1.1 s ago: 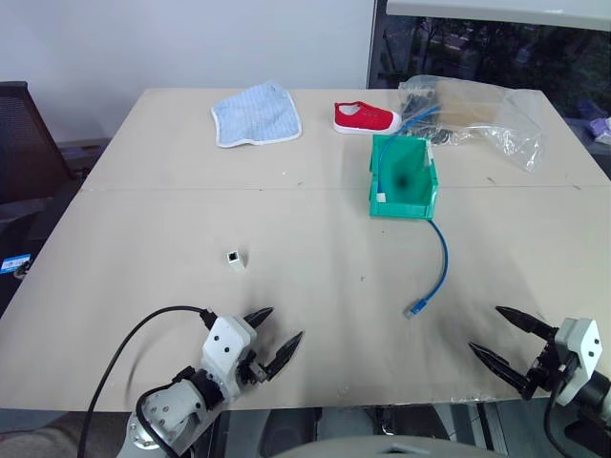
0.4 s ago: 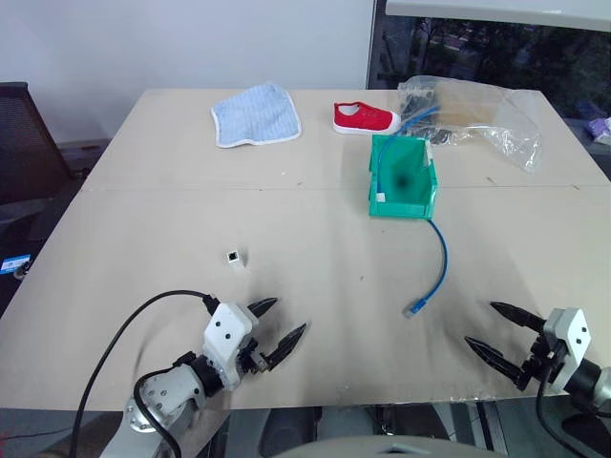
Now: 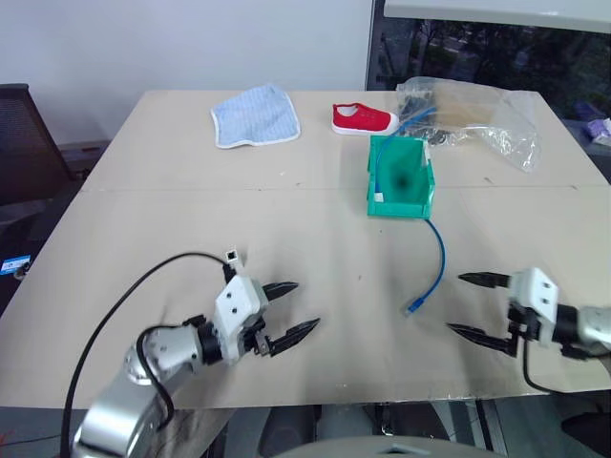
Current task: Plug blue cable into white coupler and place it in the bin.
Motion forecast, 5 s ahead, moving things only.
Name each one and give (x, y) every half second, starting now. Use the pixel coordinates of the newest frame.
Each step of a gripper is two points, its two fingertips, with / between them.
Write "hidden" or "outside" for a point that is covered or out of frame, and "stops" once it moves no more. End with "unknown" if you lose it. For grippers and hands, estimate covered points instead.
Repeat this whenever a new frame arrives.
blue network cable: (440, 271) (440, 271) (433, 260) (423, 245) (423, 248) (424, 250) (430, 239) (447, 213) (459, 196) stops
left gripper: (299, 284)/(321, 319) (326, 294)/(327, 344) (324, 284)/(324, 331) (333, 262)/(335, 300) (349, 257)/(350, 281) (366, 251)/(365, 263) (380, 244)/(380, 249) (397, 229)/(397, 232) (408, 219)/(409, 222) (388, 199)/(395, 211) (333, 182)/(356, 202)
right gripper: (457, 277)/(446, 323) (406, 286)/(410, 318) (391, 286)/(392, 291) (390, 262)/(387, 271) (423, 264)/(410, 284) (457, 267)/(434, 296) (457, 257)/(435, 285) (431, 228)/(418, 242) (414, 209)/(408, 214) (417, 208)/(411, 212) (421, 209)/(415, 213)

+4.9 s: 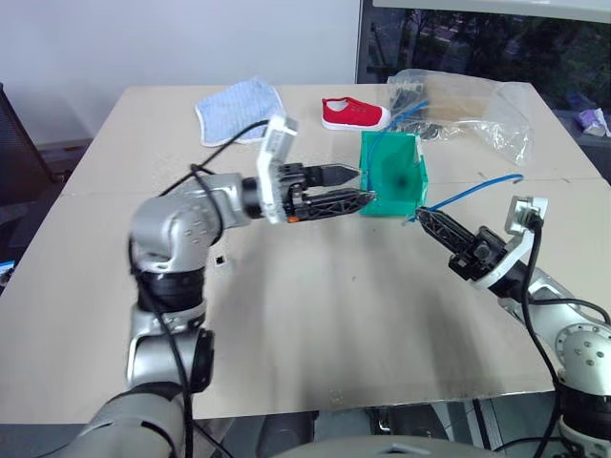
blue network cable: (465, 193) (456, 201) (455, 208) (451, 200) (440, 177) (410, 184) (406, 192) (405, 200) (385, 188) (380, 186) (376, 185)
white coupler: (232, 260) hidden (232, 260) (256, 254) (315, 239) (342, 234) (345, 243) (344, 248) stops
left gripper: (361, 173)/(377, 196) (220, 219)/(270, 228) (212, 255)/(263, 254) (245, 250)/(278, 249) (311, 234)/(330, 236) (341, 231)/(352, 237) (343, 240)/(354, 247) (342, 244)/(352, 252) stops
right gripper: (421, 207)/(415, 212) (418, 215)/(414, 220) (417, 224)/(412, 229) (407, 221)/(401, 227) (382, 207)/(375, 213) (349, 216)/(343, 224) (348, 225)/(344, 234) (348, 233)/(344, 241) (348, 234)/(341, 242) stops

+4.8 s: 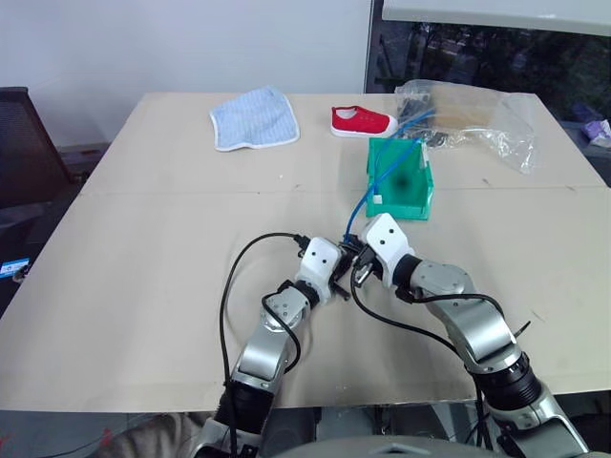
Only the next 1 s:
blue network cable: (378, 184) (373, 186) (408, 147)
white coupler: (344, 250) hidden (372, 203)
left gripper: (341, 246)/(351, 253) (336, 246)/(347, 253) (324, 215)/(347, 237)
right gripper: (347, 235)/(341, 243) (344, 234)/(336, 241) (370, 198)/(364, 205)

